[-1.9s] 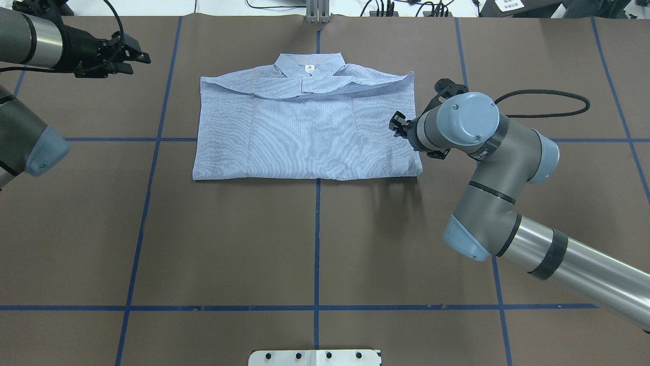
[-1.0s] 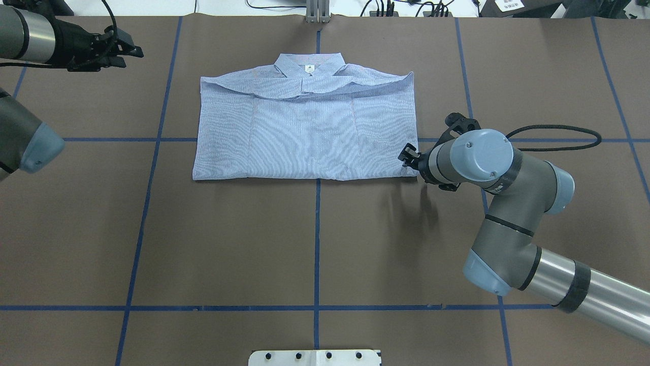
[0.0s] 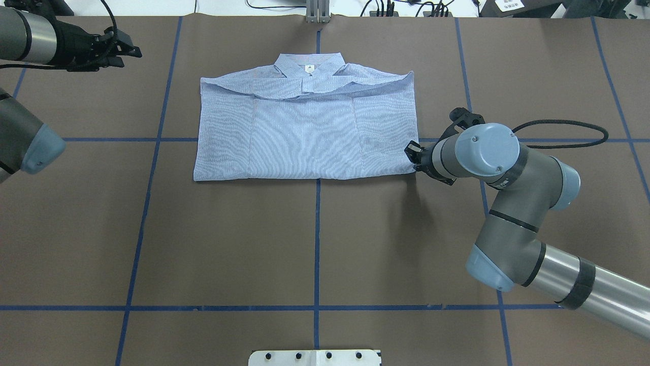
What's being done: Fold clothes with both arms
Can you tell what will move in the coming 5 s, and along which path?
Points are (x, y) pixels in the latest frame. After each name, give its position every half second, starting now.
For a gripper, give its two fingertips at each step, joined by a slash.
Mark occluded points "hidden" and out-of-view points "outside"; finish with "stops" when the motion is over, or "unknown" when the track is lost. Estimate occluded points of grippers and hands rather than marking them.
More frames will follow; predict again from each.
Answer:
light blue striped shirt: (307, 124) (330, 168) (353, 211) (364, 232) (364, 232) (364, 232) (364, 232) (364, 232) (361, 229) (351, 222) (342, 214)
robot's left gripper: (123, 62)/(140, 53) (126, 60)/(142, 51) (154, 79)/(171, 70) (187, 111)/(205, 100) (217, 160)/(237, 147) (225, 187)/(246, 174) (229, 194)/(248, 184) (231, 195)/(248, 186) (233, 193)/(242, 188) (237, 188)/(238, 188) (233, 141)/(233, 141)
robot's right gripper: (418, 167)/(418, 167) (440, 209)/(441, 209) (425, 322)/(426, 322) outside (414, 307)/(454, 334) (410, 251)/(445, 279) (412, 242)/(446, 271) stops

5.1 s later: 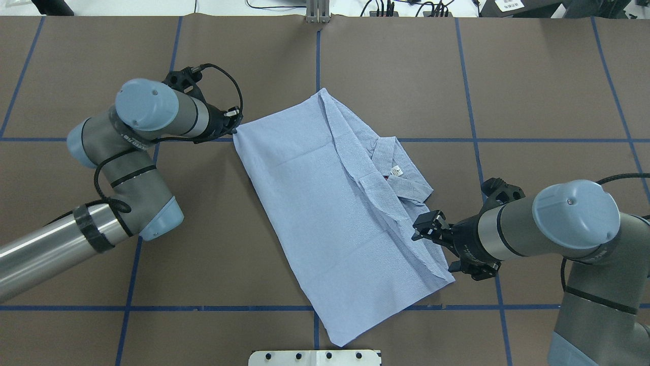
light blue striped shirt: (340, 212) (327, 190) (320, 178) (318, 173) stops
robot's left gripper: (234, 129)/(234, 129) (254, 81)/(254, 81) (267, 65)/(267, 65) (247, 47)/(258, 42) (203, 44)/(222, 35) (159, 50)/(178, 41) (144, 54)/(163, 45) stops
robot's right gripper: (415, 237)/(448, 266) (419, 227)/(451, 256) (413, 220)/(445, 249) (383, 200)/(414, 229) (344, 212)/(379, 234) (337, 240)/(360, 244) (327, 238)/(327, 238) (342, 242)/(342, 242) (353, 250)/(353, 250) (366, 248)/(366, 248) (400, 238)/(400, 238)

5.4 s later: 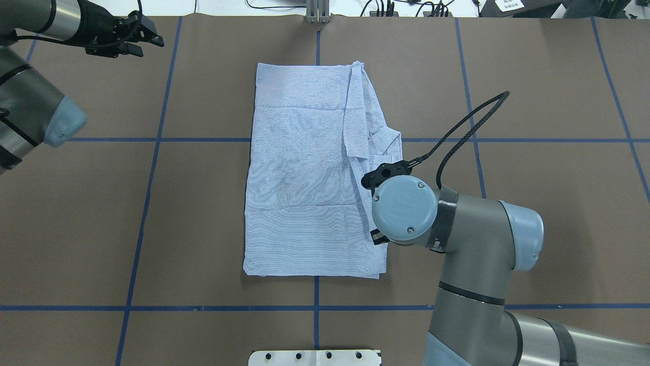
robot's left gripper: (143, 52)/(162, 43) (133, 55)/(153, 46) (109, 54)/(128, 46) stops
robot's right gripper: (405, 232)/(405, 232) (358, 211)/(358, 211) (351, 200)/(351, 200) (357, 196)/(357, 196) (358, 197)/(358, 197) (358, 197)/(358, 197) (367, 195)/(367, 195) (411, 189)/(411, 189) (410, 186)/(410, 186) (388, 206)/(388, 206) (367, 229)/(383, 241)

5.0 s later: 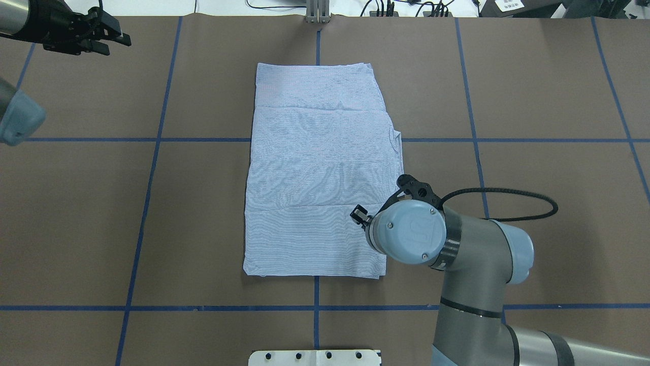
robot's left gripper: (109, 51)/(129, 42) (109, 49)/(129, 41) (109, 49)/(129, 40) (108, 48)/(129, 40) (108, 47)/(128, 38) (107, 47)/(128, 38) (106, 48)/(127, 39) (106, 48)/(127, 39) (109, 49)/(132, 37) (154, 103)/(173, 82) (202, 195)/(220, 173)
robot's right gripper: (369, 228)/(383, 238) (362, 242)/(389, 268) (364, 251)/(390, 276) (367, 246)/(391, 270) (365, 246)/(389, 270) (364, 248)/(385, 268) (371, 255)/(376, 260) (370, 255)/(371, 257) (370, 254)/(371, 255) (371, 260)/(372, 261) (374, 262)/(375, 264)

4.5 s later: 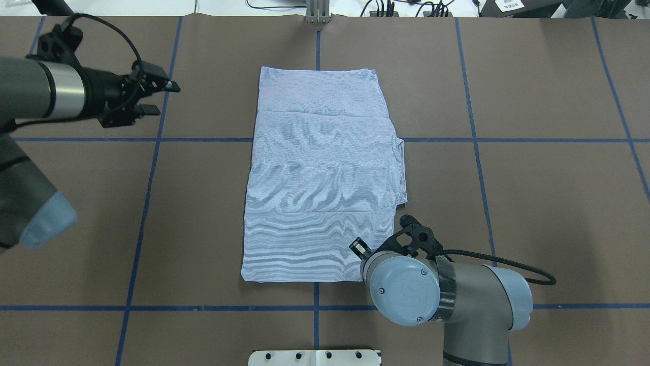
light blue striped shirt: (321, 178) (323, 180) (324, 181) (324, 181) (324, 181) (324, 181) (324, 181) (325, 183) (326, 187) (330, 201) (330, 195)
robot's left gripper: (159, 109)/(177, 88) (205, 202)/(223, 181) (231, 275)/(249, 253) (238, 298)/(257, 277) (240, 295)/(257, 275) (244, 293)/(259, 275) (251, 289)/(263, 276) (254, 275)/(255, 275) (259, 281)/(259, 280) (258, 282)/(258, 281) (254, 200)/(254, 200)
robot's right gripper: (371, 261)/(372, 262) (374, 263)/(375, 264) (375, 263)/(376, 264) (375, 264)/(377, 265) (376, 263)/(377, 264) (376, 263)/(377, 264) (376, 263)/(377, 264) (377, 263)/(378, 265) (383, 265)/(384, 266) (395, 269)/(396, 270) (390, 204)/(391, 206)

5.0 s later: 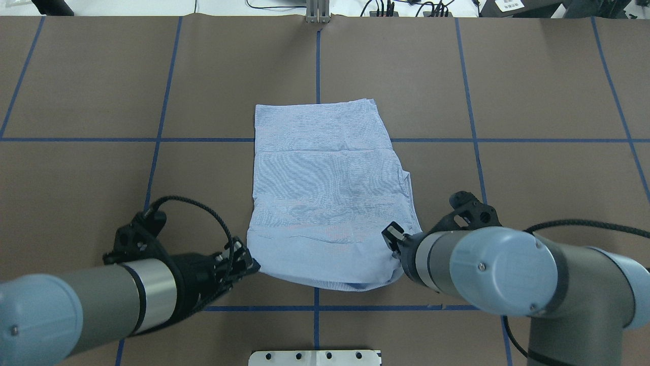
light blue striped shirt: (330, 197) (325, 175) (322, 158) (325, 153) (326, 150) stops
robot's left gripper: (254, 210)/(254, 209) (249, 141)/(249, 141) (255, 116)/(255, 116) (259, 110)/(260, 110) (258, 103)/(259, 102) (237, 82)/(252, 70) (238, 86)/(253, 73) (217, 105)/(226, 99) (129, 115)/(148, 116) (6, 91)/(27, 102) outside
robot's right gripper: (390, 212)/(392, 213) (382, 152)/(383, 153) (375, 126)/(376, 127) (370, 119)/(371, 120) (371, 113)/(374, 114) (365, 85)/(387, 95) (366, 81)/(399, 97) (397, 88)/(431, 105) (465, 83)/(503, 91) (565, 91)/(603, 88) (649, 108)/outside

